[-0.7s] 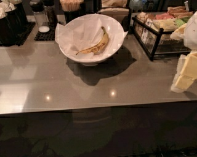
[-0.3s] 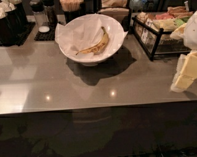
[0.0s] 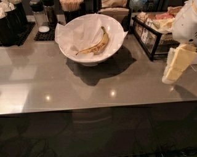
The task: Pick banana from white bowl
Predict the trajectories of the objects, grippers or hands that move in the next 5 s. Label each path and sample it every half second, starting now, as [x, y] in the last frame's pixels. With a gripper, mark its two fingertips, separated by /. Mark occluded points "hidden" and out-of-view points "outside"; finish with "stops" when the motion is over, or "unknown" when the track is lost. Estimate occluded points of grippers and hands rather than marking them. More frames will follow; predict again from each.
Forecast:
robot gripper: [159, 31]/[167, 82] [136, 22]/[149, 68] [126, 17]/[140, 61] [120, 15]/[135, 58] [113, 13]/[128, 53] [104, 11]/[120, 48] [102, 7]/[117, 44] [101, 15]/[112, 40] [96, 18]/[106, 42] [90, 21]/[100, 47] [84, 28]/[94, 52]

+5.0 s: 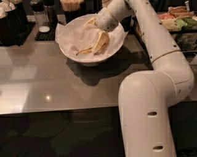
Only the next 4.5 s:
spotted yellow banana: [97, 45] [97, 45] [97, 45] [97, 46] [100, 48] [101, 48] [103, 44] [105, 40] [106, 39] [109, 38]
white bowl: [91, 39] [91, 39] [91, 39] [91, 39] [92, 40] [93, 39] [95, 39] stops
white paper liner: [89, 37] [89, 37] [89, 37] [89, 37] [90, 38] [91, 37] [93, 37] [95, 36] stops
robot gripper: [84, 28]/[94, 52] [83, 35]/[94, 55] [83, 41]/[94, 58] [86, 46]/[95, 59] [91, 49]/[95, 56] [92, 50]/[95, 57] [93, 45]/[99, 52] [95, 37]/[102, 45] [99, 33]/[102, 41] [104, 29]/[107, 38]

